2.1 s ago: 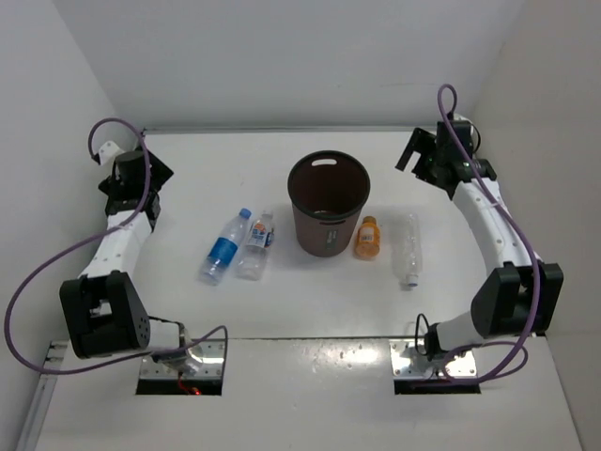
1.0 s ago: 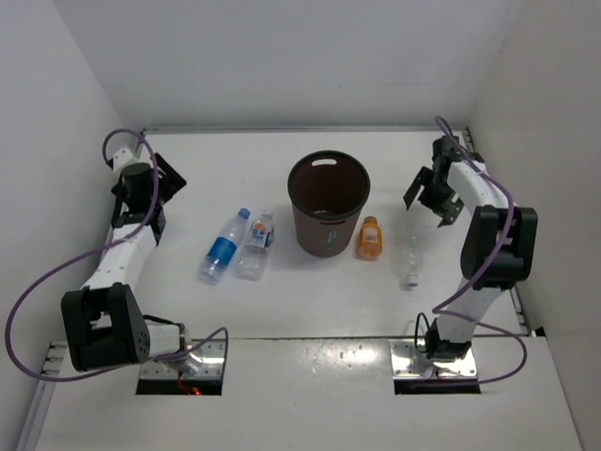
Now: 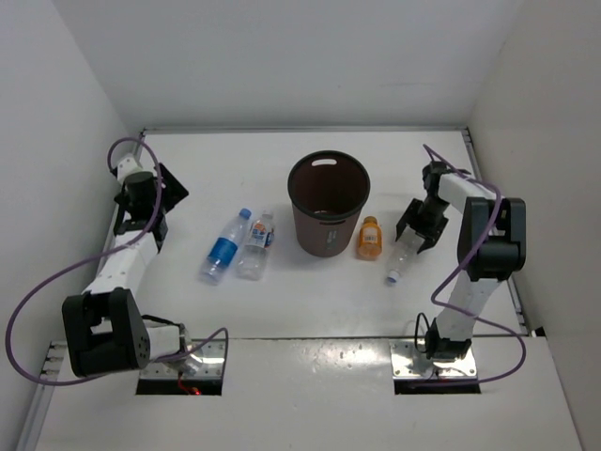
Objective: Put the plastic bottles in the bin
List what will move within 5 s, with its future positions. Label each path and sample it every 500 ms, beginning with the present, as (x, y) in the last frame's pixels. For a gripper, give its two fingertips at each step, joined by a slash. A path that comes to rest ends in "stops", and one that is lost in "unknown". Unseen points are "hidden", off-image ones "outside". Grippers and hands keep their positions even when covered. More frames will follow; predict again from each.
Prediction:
clear unlabelled bottle: (405, 251) (390, 215) (374, 173) (357, 131) (334, 168) (316, 197) (313, 203) (319, 196) (316, 197) (315, 196) (320, 195)
small orange bottle: (369, 239) (369, 239) (369, 239) (369, 239) (369, 239) (369, 239) (369, 239) (371, 239) (376, 239) (381, 233) (389, 230)
robot's left gripper: (151, 204)/(177, 186) (158, 208)/(184, 190) (168, 209)/(194, 193) (173, 209)/(200, 194) (172, 214)/(200, 199) (163, 221)/(192, 205) stops
robot's right gripper: (398, 242)/(417, 252) (406, 194)/(423, 205) (417, 113)/(434, 125) (351, 117)/(369, 122) (326, 159)/(346, 159) (323, 125)/(360, 125) (401, 119)/(435, 139) (377, 220)/(403, 239) (361, 247)/(387, 265) (362, 248)/(382, 263) (371, 215)/(398, 235)

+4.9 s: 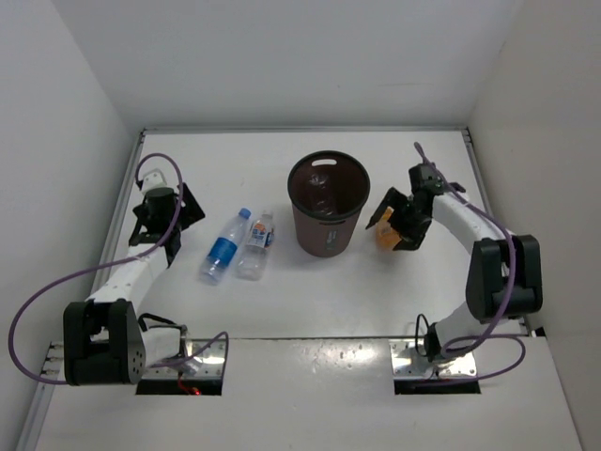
small orange bottle: (387, 230) (397, 229) (399, 240) (401, 243) (395, 206) (381, 150) (350, 156) (328, 194) (329, 212) stops
robot's left gripper: (165, 221)/(194, 207) (166, 221)/(195, 207) (166, 222)/(195, 208) (166, 223)/(195, 210) (166, 223)/(195, 210) (171, 221)/(201, 209) (178, 221)/(208, 210) (185, 225)/(215, 217) (204, 227)/(234, 226) (214, 241)/(241, 244) (219, 245)/(239, 247)
robot's right gripper: (368, 228)/(394, 248) (387, 204)/(416, 220) (388, 233)/(413, 244) (390, 240)/(409, 249) (402, 190)/(421, 202) (388, 121)/(407, 133) (328, 142)/(349, 146) (322, 114)/(356, 120) (333, 113)/(368, 119) stops

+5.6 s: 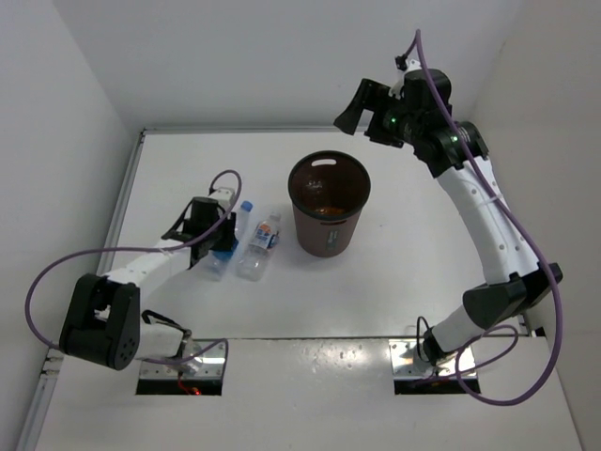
blue-label bottle with blue cap: (228, 241) (222, 150) (270, 105) (328, 135) (337, 170) (339, 186) stops
white-capped bottle with orange and blue label: (260, 245) (260, 245) (260, 245) (260, 245) (260, 245) (260, 245) (260, 245) (259, 245) (257, 243) (240, 126) (313, 150)
robot's left gripper: (223, 238)/(234, 240) (214, 173)/(227, 173) (266, 107)/(279, 107) (327, 134)/(338, 135) (314, 159)/(344, 160) (239, 139)/(273, 133) (239, 222)/(269, 222) (252, 239)/(281, 242) (252, 250)/(272, 251) (232, 136)/(255, 129) (310, 157)/(334, 160)
robot's right gripper: (337, 121)/(370, 130) (341, 125)/(374, 135) (347, 117)/(378, 131) (376, 99)/(407, 118) (382, 97)/(411, 117) (378, 102)/(405, 122) (374, 111)/(400, 131) (376, 113)/(401, 133) (382, 111)/(406, 132) (382, 115)/(406, 136) (382, 117)/(405, 139)

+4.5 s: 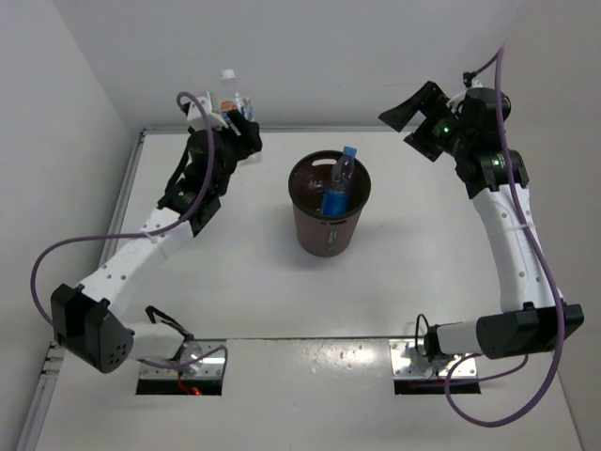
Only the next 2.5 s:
white-capped bottle with orange and blue label: (239, 118) (318, 152) (344, 190) (338, 195) stops
robot's left gripper: (233, 131)/(257, 124) (311, 158)/(336, 162) (306, 150)/(342, 154) (214, 140)/(249, 127) (165, 212)/(198, 198) (160, 222)/(192, 210)
robot's right gripper: (382, 116)/(406, 137) (382, 117)/(405, 139) (385, 119)/(407, 140) (387, 122)/(410, 144) (386, 141)/(410, 164) (392, 202)/(415, 227)

